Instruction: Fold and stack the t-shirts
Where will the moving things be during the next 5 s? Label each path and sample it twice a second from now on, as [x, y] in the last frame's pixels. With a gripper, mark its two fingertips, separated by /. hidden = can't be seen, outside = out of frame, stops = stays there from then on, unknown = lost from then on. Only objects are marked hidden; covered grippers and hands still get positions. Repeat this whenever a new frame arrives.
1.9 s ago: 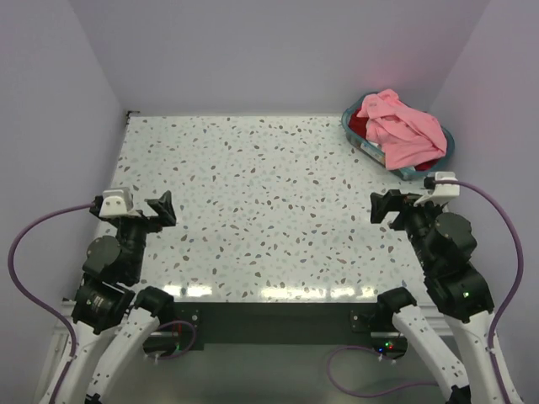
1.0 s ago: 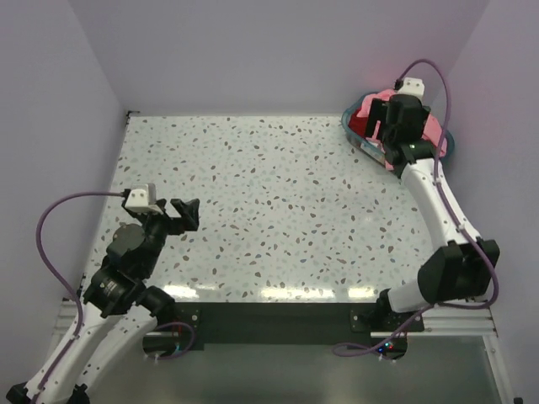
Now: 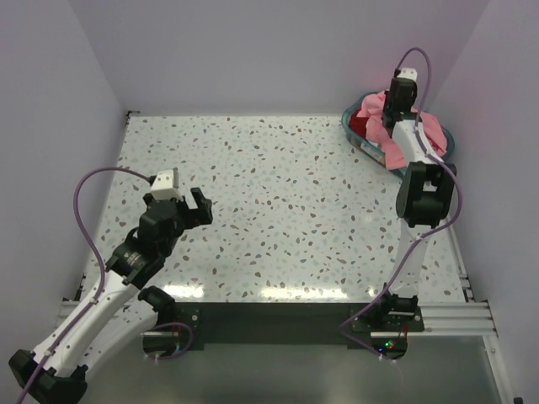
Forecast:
pink t-shirt: [403, 130] [356, 124] [283, 158] [226, 204] [226, 204] [226, 204] [226, 204] [226, 203] [233, 173] [241, 142] [245, 158]
robot's left gripper: [180, 203]/[210, 201] [175, 195]/[205, 193] [164, 191]/[196, 187] [165, 206]/[196, 201] [165, 218]/[192, 205] [145, 232]/[164, 216] [144, 233]/[162, 219] [155, 218]/[157, 217] [148, 198]/[148, 198] [119, 128]/[119, 128] [111, 125]/[111, 125]
robot's right gripper: [395, 113]/[395, 113] [391, 79]/[391, 79] [258, 138]/[269, 132] [274, 204]/[290, 198] [296, 183]/[312, 182] [295, 175]/[311, 175] [294, 173]/[309, 174] [295, 170]/[303, 170] [309, 140]/[309, 140] [354, 81]/[354, 81] [367, 95]/[367, 95]

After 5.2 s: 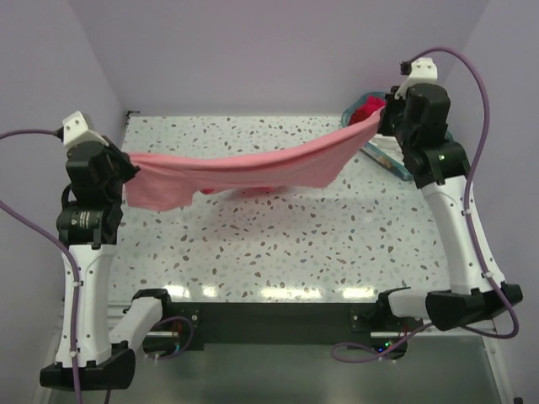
pink t-shirt: [246, 171] [271, 225] [275, 233] [275, 229] [275, 214] stops
robot's left gripper: [126, 154]/[126, 154] [160, 204]/[160, 204] [165, 198]/[165, 198] [166, 199]/[166, 199] [157, 172]/[167, 167] [146, 209]/[158, 199] [148, 215]/[161, 206] [162, 223]/[170, 217] [155, 210]/[155, 210] [145, 223]/[160, 215] [157, 231]/[171, 224]
robot's right gripper: [384, 111]/[384, 111] [354, 158]/[374, 159] [318, 205]/[334, 203] [314, 190]/[329, 190] [314, 165]/[331, 165] [302, 216]/[318, 214] [330, 210]/[346, 215] [328, 207]/[344, 212] [329, 208]/[345, 212] [329, 210]/[345, 213] [323, 213]/[340, 214]

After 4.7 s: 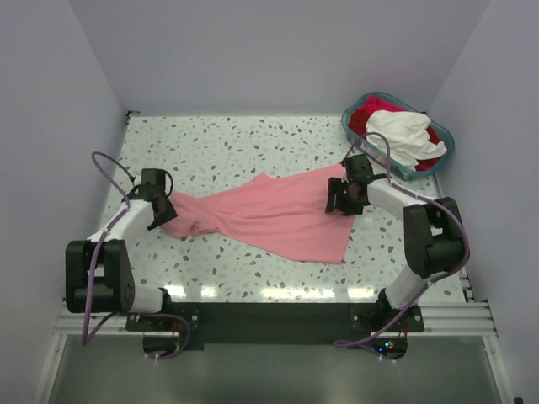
robot's left gripper: [157, 224]/[168, 218] [158, 233]/[170, 227] [166, 231]/[166, 231] [143, 223]/[152, 219] [146, 231]/[162, 224] [153, 238]/[168, 230] [159, 232]/[167, 228] [158, 232]/[158, 232] [156, 226]/[156, 226] [161, 225]/[161, 225] [161, 225]/[161, 225]
robot's right gripper: [326, 211]/[343, 213] [321, 213]/[338, 214] [319, 214]/[336, 214] [320, 213]/[336, 214] [315, 213]/[332, 212] [314, 213]/[330, 212] [313, 213]/[329, 212] [325, 216]/[343, 215] [326, 249]/[346, 251] [325, 260]/[334, 262] [335, 215]/[338, 215]

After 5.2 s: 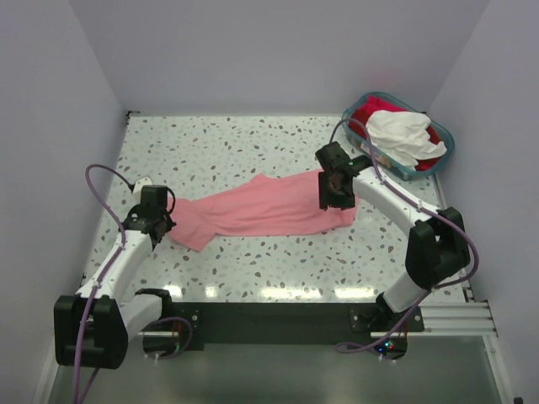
pink t-shirt: [271, 207] [271, 207] [271, 207] [271, 207] [265, 196] [252, 170] [246, 155] [240, 166] [242, 216] [258, 233] [261, 223]
robot's left gripper: [161, 225]/[161, 225] [162, 225]/[162, 225] [162, 225]/[162, 225] [162, 225]/[162, 225] [164, 219]/[164, 219] [137, 96]/[137, 96] outside outside [174, 132]/[174, 132] [188, 148]/[188, 148] [188, 140]/[188, 140]
robot's right gripper: [326, 209]/[341, 208] [334, 223]/[348, 226] [331, 223]/[344, 227] [329, 228]/[341, 230] [332, 217]/[332, 217] [342, 91]/[342, 91] [421, 75]/[421, 75] [424, 94]/[424, 94] [342, 162]/[342, 162] [336, 161]/[336, 161] [339, 152]/[339, 152]

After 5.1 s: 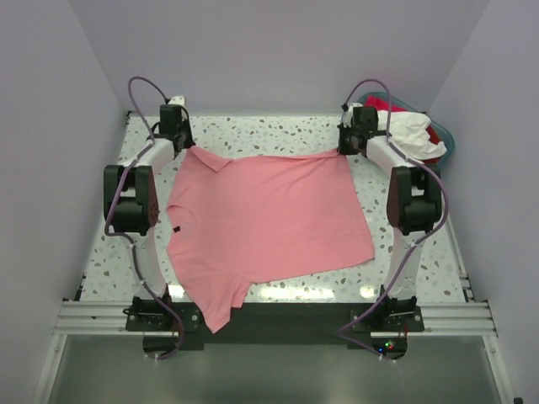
pink t-shirt: [262, 222] [262, 224] [262, 228] [262, 229] [262, 223] [262, 226] [262, 232] [263, 235] stops
robot's left gripper: [188, 140]/[188, 140] [184, 149]/[184, 149] [178, 174]/[178, 174] [168, 170]/[168, 170] [167, 157]/[167, 157] [166, 167]/[166, 167] [164, 179]/[164, 179] [174, 209]/[174, 209] [176, 217]/[176, 217] [173, 213]/[173, 213] [179, 227]/[179, 227]
robot's right gripper: [339, 150]/[339, 150] [342, 158]/[342, 158] [350, 168]/[350, 168] [352, 170]/[352, 170] [346, 154]/[346, 154] [346, 163]/[346, 163] [350, 170]/[350, 170] [349, 187]/[349, 187] [348, 191]/[350, 191] [349, 191]/[350, 191] [347, 191]/[356, 192]

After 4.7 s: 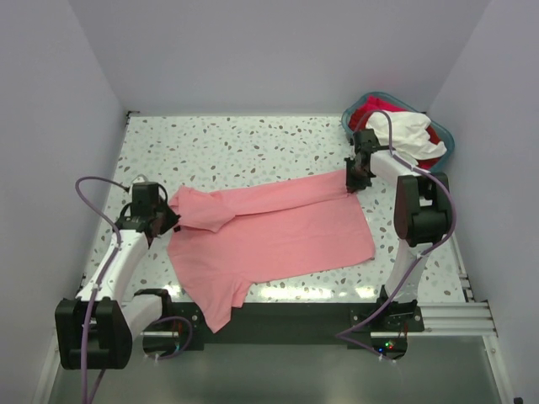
robot's left gripper: [176, 219]/[176, 219] [180, 227]/[180, 227] [180, 226]/[180, 226] [187, 226]/[187, 226] [201, 226]/[201, 226] [208, 223]/[208, 223] [216, 226]/[216, 226] [203, 204]/[203, 204] stops
robot's right gripper: [350, 191]/[351, 191] [345, 189]/[361, 190] [306, 181]/[322, 180] [247, 218]/[259, 215] [225, 236]/[236, 230] [233, 227]/[245, 220] [236, 225]/[247, 217] [228, 227]/[236, 219] [215, 225]/[222, 217] [213, 230]/[219, 223] [217, 226]/[217, 226]

